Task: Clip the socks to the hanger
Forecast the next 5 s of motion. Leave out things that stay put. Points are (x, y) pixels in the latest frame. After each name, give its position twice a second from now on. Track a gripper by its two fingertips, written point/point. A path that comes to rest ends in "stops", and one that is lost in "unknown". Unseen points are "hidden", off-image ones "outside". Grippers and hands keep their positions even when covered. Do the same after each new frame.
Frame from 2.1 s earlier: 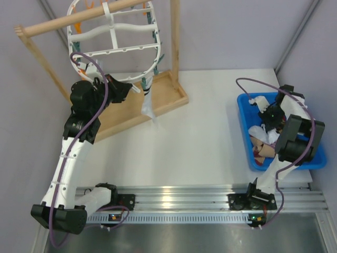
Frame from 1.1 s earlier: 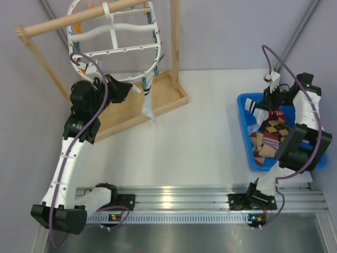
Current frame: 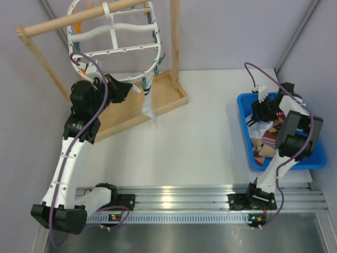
white sock with black stripes: (258, 126) (259, 126) (251, 113) (224, 90) (172, 105) (165, 108) (158, 111) (156, 113) (155, 110) (155, 105) (158, 100)
white sock with black stripes: (148, 100) (148, 100) (148, 100) (148, 100) (150, 98) (151, 98) (152, 97) (152, 97) (152, 96) (152, 95) (156, 92)
robot's left gripper: (131, 84)/(131, 84) (131, 84)/(131, 84) (131, 84)/(131, 84) (131, 84)/(131, 84) (134, 83)/(134, 83) (137, 82)/(137, 82) (138, 82)/(138, 82) (138, 83)/(138, 83) (138, 83)/(138, 83) (137, 83)/(141, 83) (132, 84)/(137, 84)
robot's right gripper: (252, 119)/(258, 115) (253, 119)/(254, 118) (260, 97)/(261, 96) (214, 72)/(214, 71) (161, 96)/(161, 96) (152, 99)/(152, 98) (149, 98)/(149, 98) (148, 98)/(148, 97) (147, 94)/(147, 93) (146, 91)/(146, 90) (152, 84)/(152, 84)

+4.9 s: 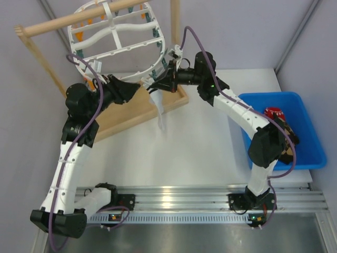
white sock with black stripes: (155, 92) (161, 90) (164, 89) (164, 90) (164, 91) (162, 93) (163, 92) (162, 93) stops
robot's left gripper: (134, 84)/(139, 84) (124, 85)/(131, 85) (129, 85)/(135, 85) (131, 85)/(137, 84) (128, 87)/(136, 87) (133, 102)/(140, 103) (131, 89)/(137, 90) (125, 84)/(131, 85) (126, 81)/(133, 81) (127, 81)/(134, 82) (126, 80)/(130, 81)

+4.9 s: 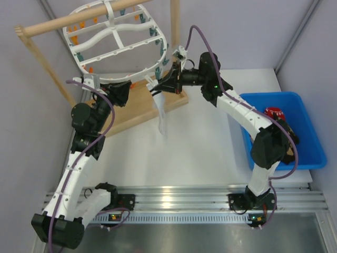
white sock with black stripes: (158, 103) (158, 103) (151, 103) (149, 100) (158, 103) (155, 101) (154, 101) (156, 101) (154, 99) (156, 96) (157, 98)
white sock with black stripes: (160, 93) (162, 94) (161, 94) (164, 89) (165, 88) (166, 88) (166, 90) (164, 91) (167, 89) (168, 85) (168, 86)
white oval clip hanger: (115, 40) (114, 40) (114, 40) (112, 40) (111, 40) (110, 40) (110, 40) (111, 39) (120, 37) (124, 36) (123, 36)
robot's left gripper: (125, 80)/(130, 81) (131, 80)/(133, 80) (132, 81)/(132, 81) (132, 83)/(132, 83) (133, 82)/(133, 82) (132, 81)/(133, 82) (132, 82)/(132, 82) (132, 82)/(136, 82) (131, 80)/(138, 81) (133, 82)/(141, 81) (133, 82)/(141, 81)
robot's right gripper: (154, 88)/(154, 87) (154, 88)/(154, 88) (156, 86)/(156, 84) (158, 89)/(160, 83) (144, 106)/(147, 93) (135, 95)/(141, 83) (134, 86)/(136, 81) (134, 86)/(135, 84) (138, 86)/(139, 84) stops

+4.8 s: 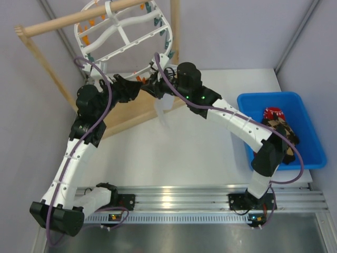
robot's left gripper: (133, 83)/(141, 81) (134, 82)/(142, 80) (135, 79)/(142, 78) (137, 75)/(143, 75) (138, 75)/(142, 74) (137, 74)/(141, 73) (137, 75)/(141, 73) (137, 75)/(140, 73) (137, 75)/(140, 74) (136, 76)/(140, 76) (138, 81)/(142, 81)
robot's right gripper: (140, 87)/(141, 85) (140, 86)/(141, 84) (139, 86)/(141, 84) (136, 87)/(138, 84) (137, 94)/(140, 89) (137, 98)/(141, 92) (139, 91)/(140, 90) (137, 94)/(141, 87) (139, 85)/(139, 84) stops

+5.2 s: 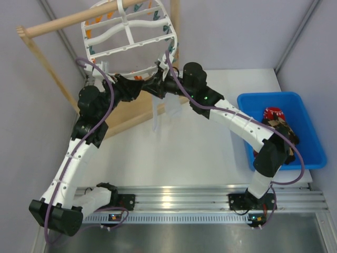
brown argyle sock: (280, 134) (280, 134) (280, 134) (280, 134) (280, 134) (280, 134) (280, 134) (279, 133) (280, 128) (280, 121) (280, 117)
robot's right gripper: (140, 86)/(141, 85) (141, 85)/(142, 84) (141, 91)/(145, 83) (185, 88)/(196, 73) (261, 102)/(271, 98) (274, 126)/(279, 121) (270, 123)/(274, 118) (265, 127)/(266, 124) (273, 114)/(274, 113) (260, 109)/(260, 109) (267, 91)/(267, 91)

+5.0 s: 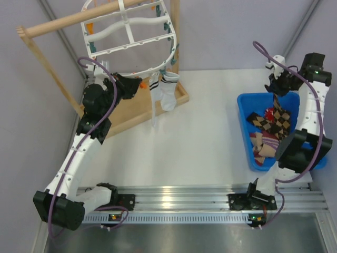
brown argyle sock: (280, 117) (256, 104) (259, 119) (260, 122) (261, 125) (268, 122) (277, 117) (273, 121) (263, 129) (263, 128) (278, 115)
robot's right gripper: (267, 90)/(268, 89) (270, 74)/(270, 74) (279, 116)/(279, 116) (266, 120)/(272, 113) (249, 124)/(254, 119) (251, 122)/(251, 122) (271, 103)/(271, 103) (261, 114)/(261, 114) (249, 126)/(251, 124) (252, 120)/(252, 120) (274, 97)/(274, 97)

